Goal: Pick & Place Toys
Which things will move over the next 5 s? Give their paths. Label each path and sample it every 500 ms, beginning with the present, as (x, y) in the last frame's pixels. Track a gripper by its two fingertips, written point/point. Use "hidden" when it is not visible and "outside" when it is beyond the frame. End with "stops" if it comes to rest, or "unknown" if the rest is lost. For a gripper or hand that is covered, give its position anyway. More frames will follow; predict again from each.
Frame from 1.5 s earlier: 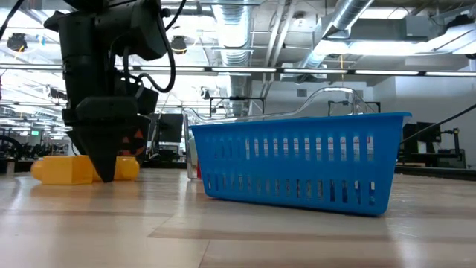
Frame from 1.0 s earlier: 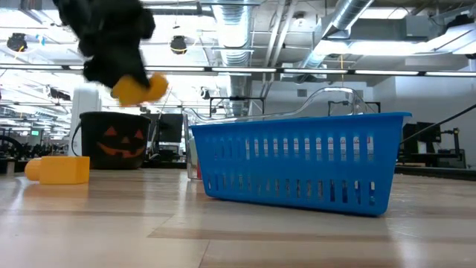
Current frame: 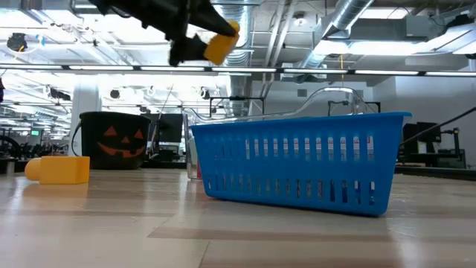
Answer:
yellow toy block with rounded peg: (222, 43) (234, 57) (246, 70) (249, 86) (251, 106) (256, 123) (261, 125) stops
robot's left gripper: (224, 54)/(233, 33) (258, 79)/(269, 59) (254, 84)/(261, 62) (250, 107)/(255, 94) (252, 108)/(257, 96) (251, 110)/(259, 92) (260, 60)/(244, 10) outside (116, 42)/outside (73, 132)/(35, 106) (79, 150)/(55, 141)

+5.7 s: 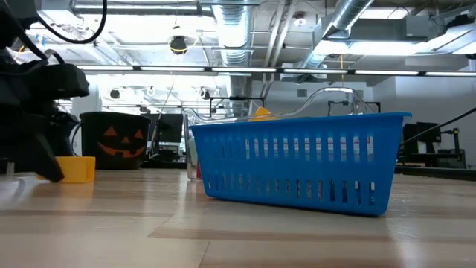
yellow toy block with rounded peg: (66, 170) (86, 159) (89, 28) (219, 33) (272, 62) (284, 51) (297, 53) (310, 84) (315, 90) hidden hidden
robot's left gripper: (76, 176)/(60, 180) (90, 170)/(83, 172) (101, 40)/(70, 21) (227, 43)/(219, 34) (275, 70)/(275, 68) (277, 66)/(278, 63) (304, 57)/(308, 54) (311, 93)/(317, 90) (314, 97)/(320, 94) (313, 98)/(321, 93) (264, 66)/(271, 64)

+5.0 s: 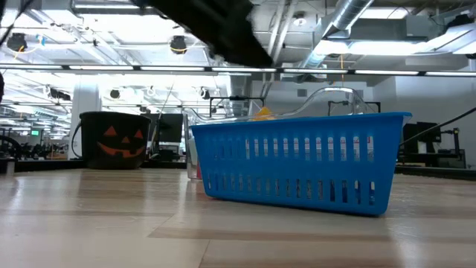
robot's left gripper: (270, 71)/(278, 70) (184, 51)/(184, 51) (135, 51)/(135, 51) (117, 56)/(117, 56) (119, 61)/(118, 61) (121, 79)/(120, 78) (121, 92)/(120, 91) (121, 95)/(120, 94) (121, 94)/(120, 94) (122, 91)/(121, 90) (122, 90)/(121, 90)
robot's right gripper: outside outside outside outside outside outside outside outside (385, 31)/(385, 31) (379, 63)/(379, 63) (378, 63)/(378, 63)

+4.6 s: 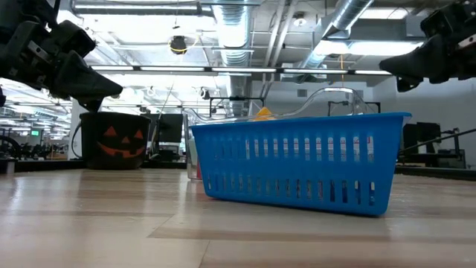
robot's left gripper: (122, 91)/(121, 90) (122, 89)/(122, 89) (123, 88)/(122, 87) (123, 88)/(122, 87) (123, 88)/(122, 87) (123, 88)/(122, 87) (123, 88)/(122, 87) (123, 88)/(122, 87) (123, 88)/(122, 87) (121, 65)/(121, 64) (120, 54)/(119, 53)
robot's right gripper: (378, 67)/(378, 67) (378, 63)/(378, 63) (377, 73)/(377, 73) (375, 84)/(375, 84) stops

